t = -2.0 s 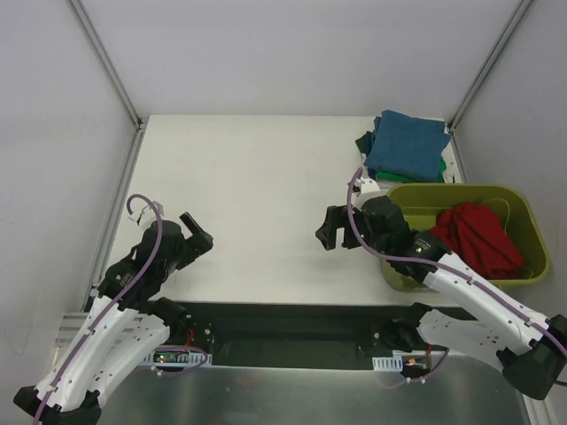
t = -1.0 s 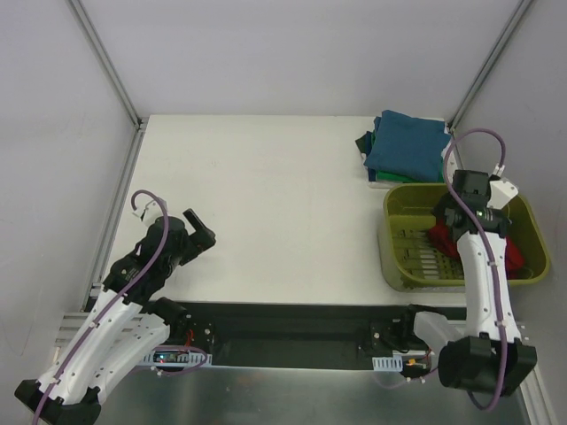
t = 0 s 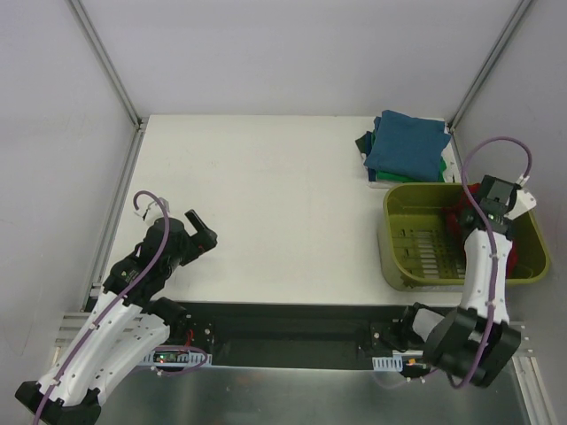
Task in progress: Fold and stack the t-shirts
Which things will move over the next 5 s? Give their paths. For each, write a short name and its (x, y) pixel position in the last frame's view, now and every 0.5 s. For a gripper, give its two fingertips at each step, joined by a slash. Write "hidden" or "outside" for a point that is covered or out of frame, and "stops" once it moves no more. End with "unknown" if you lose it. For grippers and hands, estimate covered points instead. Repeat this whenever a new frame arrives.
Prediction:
red t-shirt: (481, 228) (425, 189) (317, 179) (280, 173) (277, 177) (276, 208) stops
olive green plastic basket: (463, 236) (462, 236) (448, 236) (427, 235) (421, 234) (421, 234) (421, 234) (443, 237) (467, 238) stops
robot's left gripper: (186, 248)/(213, 233) (188, 247)/(215, 233) (191, 252)/(217, 238) (188, 255)/(214, 239) (186, 256)/(212, 239) (185, 256)/(211, 239) (187, 257)/(212, 240) (188, 258)/(213, 241) (189, 259)/(215, 242) (200, 252)/(226, 237) (216, 231)/(235, 219)
robot's right gripper: (471, 224)/(471, 225) (429, 146)/(429, 146) (267, 164)/(268, 164) (225, 118)/(225, 118) (230, 121)/(230, 120) (248, 199)/(271, 187) (288, 197)/(317, 188) (318, 218)/(348, 216) (346, 217)/(377, 218) (316, 212)/(345, 205) (312, 226)/(339, 219)

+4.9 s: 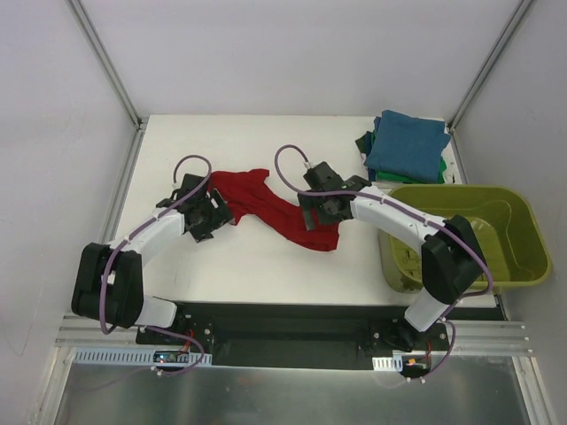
red t-shirt: (276, 209) (278, 215) (280, 220) (282, 226) (263, 219) (255, 188) (245, 150) (239, 213) (236, 225) stops
robot's left gripper: (214, 234)/(233, 222) (229, 220)/(232, 218) (221, 217)/(221, 217) (181, 201)/(181, 201) (135, 196)/(135, 196) (158, 90)/(158, 90) (129, 85)/(129, 85) (142, 240)/(159, 213) (180, 242)/(200, 218) (191, 246)/(210, 225) (190, 248)/(209, 227)
robot's right gripper: (312, 225)/(339, 217) (309, 239)/(334, 233) (324, 237)/(324, 237) (355, 204)/(355, 204) (370, 204)/(370, 204) (358, 116)/(358, 116) (337, 118)/(338, 118) (323, 239)/(351, 237) (297, 238)/(325, 230) (294, 237)/(312, 231) (323, 241)/(323, 241)

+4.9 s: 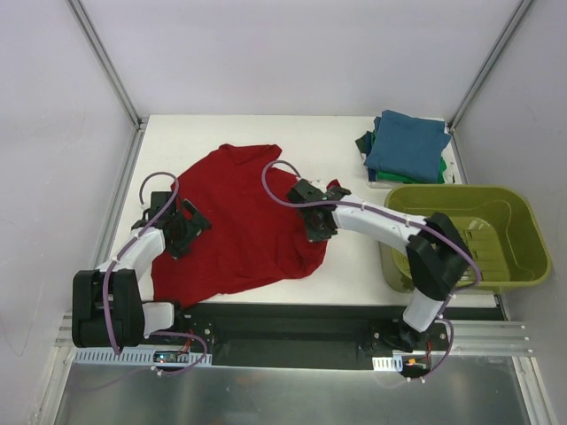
red t-shirt: (237, 225) (240, 226) (246, 228) (248, 225) (249, 222) (250, 216) (248, 196) (248, 193) (248, 193) (248, 192) (250, 197)
robot's left gripper: (190, 249)/(209, 228) (188, 246)/(208, 225) (183, 249)/(203, 228) (181, 247)/(201, 226) (182, 248)/(203, 228) (181, 232)/(201, 212) (179, 204)/(199, 184) (177, 248)/(196, 226) (179, 269)/(196, 245) (175, 272)/(193, 248) (175, 273)/(192, 248)
robot's right gripper: (319, 239)/(319, 239) (345, 265)/(347, 265) (351, 292)/(358, 293) (310, 267)/(343, 263) (302, 241)/(331, 242) (307, 204)/(333, 210) (301, 181)/(327, 181) (301, 234)/(329, 227) (313, 260)/(340, 253) (320, 249)/(329, 247) (324, 260)/(324, 260)

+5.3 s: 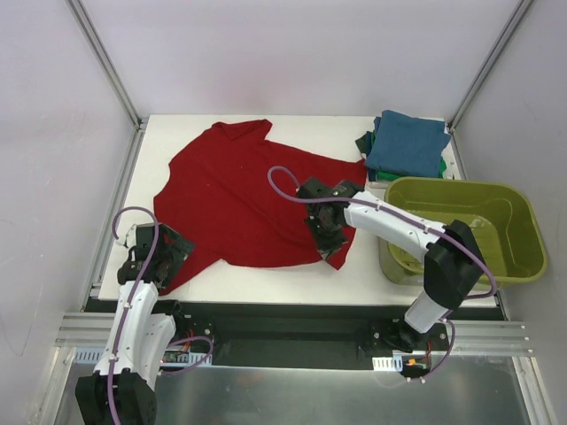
red t-shirt: (252, 201) (252, 201) (252, 201) (252, 201) (254, 204) (256, 207) (256, 207) (254, 218) (251, 223) (250, 223) (250, 216)
robot's left gripper: (173, 273)/(191, 248) (173, 274)/(191, 249) (171, 278)/(188, 253) (167, 273)/(186, 249) (162, 272)/(180, 248) (165, 263)/(182, 237) (195, 243)/(215, 221) (187, 256)/(207, 235) (172, 257)/(191, 233) (194, 226)/(217, 207) (199, 214)/(221, 198)
robot's right gripper: (324, 257)/(325, 257) (320, 246)/(349, 239) (321, 256)/(348, 245) (338, 253)/(343, 250) (352, 278)/(355, 276) (325, 287)/(351, 269) (269, 261)/(295, 248) (253, 289)/(276, 276) (263, 287)/(286, 272) (306, 239)/(333, 237) (309, 202)/(335, 202)

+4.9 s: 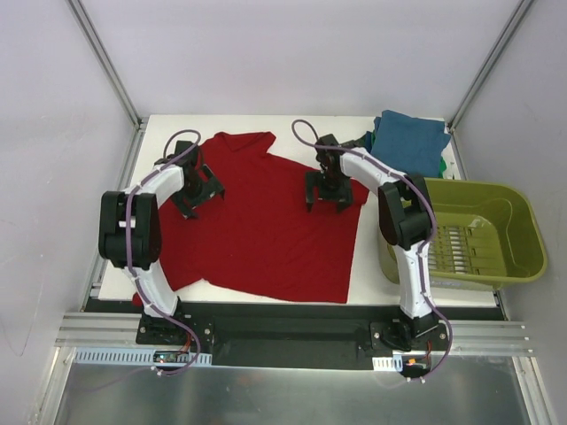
red t-shirt: (250, 220) (253, 192) (252, 192) (252, 192) (252, 192) (253, 191) stops
robot's left gripper: (199, 216)/(221, 199) (204, 189)/(223, 171) (178, 204)/(201, 184) (158, 281)/(173, 254) (164, 260)/(166, 256) (183, 241)/(183, 241) (199, 192)/(201, 190) (191, 198)/(206, 183) (199, 216)/(205, 210) (202, 222)/(202, 222) (189, 260)/(189, 260)
robot's right gripper: (311, 211)/(337, 211) (315, 175)/(337, 179) (300, 179)/(323, 176) (297, 241)/(322, 230) (322, 243)/(351, 233) (338, 248)/(369, 239) (340, 246)/(371, 237) (336, 248)/(366, 239) stops

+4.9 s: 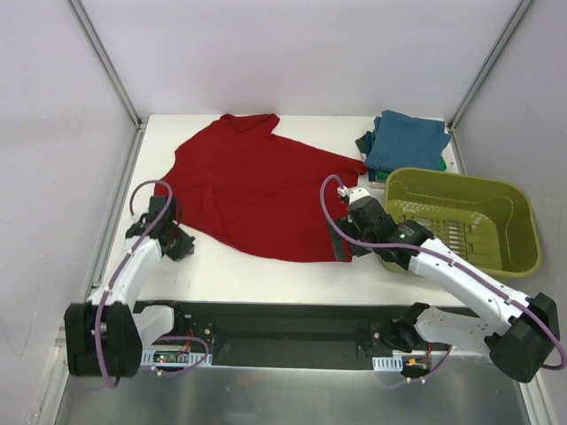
red t-shirt: (257, 189) (257, 189) (257, 189) (256, 190) (253, 191) (251, 195) (251, 197) (251, 198) (251, 198) (250, 199) (249, 203)
robot's left gripper: (191, 251)/(191, 251) (182, 245)/(192, 233) (193, 230)/(202, 221) (202, 223)/(202, 223) (202, 250)/(202, 250) (200, 281)/(201, 279) (186, 287)/(201, 265) (173, 276)/(182, 260) (177, 266)/(181, 260) (185, 256)/(185, 256) (182, 277)/(182, 277)
robot's right gripper: (335, 248)/(364, 239) (333, 253)/(361, 242) (332, 255)/(359, 244) (330, 255)/(358, 244) (328, 258)/(355, 247) (327, 261)/(353, 249) (325, 261)/(351, 249) (323, 251)/(349, 239) (322, 251)/(348, 240) (323, 251)/(350, 240) (317, 264)/(346, 253)

